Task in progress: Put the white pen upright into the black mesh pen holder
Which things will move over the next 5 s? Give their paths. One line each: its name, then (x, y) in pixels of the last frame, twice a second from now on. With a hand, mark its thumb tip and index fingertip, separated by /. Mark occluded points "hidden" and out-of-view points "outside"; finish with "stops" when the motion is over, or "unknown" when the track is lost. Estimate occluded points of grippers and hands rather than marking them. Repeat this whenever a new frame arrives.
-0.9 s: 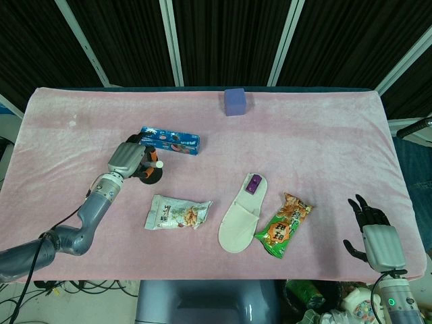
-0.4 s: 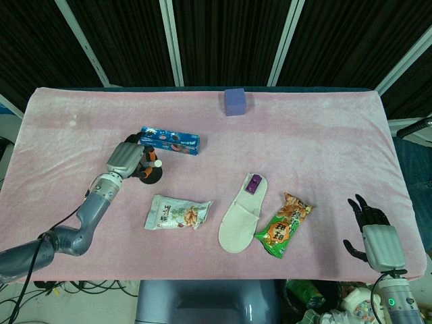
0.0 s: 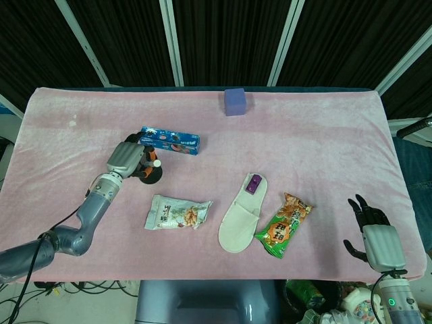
white translucent pen: (153, 165) (149, 161) (138, 155) (126, 148) (156, 163) (157, 148) (156, 159) (149, 144) (167, 155) (180, 148) (155, 146)
left robot hand: (151, 168)/(154, 159) (149, 165)/(152, 157) (137, 160)/(142, 148) (124, 154)/(130, 144) (157, 169)/(159, 159) (157, 155)/(158, 142) (157, 164)/(159, 153) (149, 151)/(156, 143) (168, 161)/(168, 151) (180, 154)/(181, 142) (154, 151)/(158, 140)

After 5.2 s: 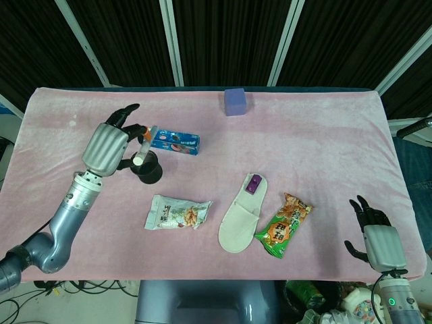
white translucent pen: (146, 145) (133, 133) (173, 157) (160, 140) (152, 148) (145, 152) (138, 155) (137, 158) (140, 163) (143, 167) (145, 169)
left robot hand: (144, 149)/(149, 139) (130, 143)/(138, 135) (174, 163)/(176, 152) (159, 147)/(159, 134) (153, 153)/(155, 141) (143, 157)/(148, 147) (138, 160)/(140, 150) (137, 163)/(138, 153) (139, 167)/(141, 158) (141, 170)/(143, 162) (143, 172)/(145, 164)

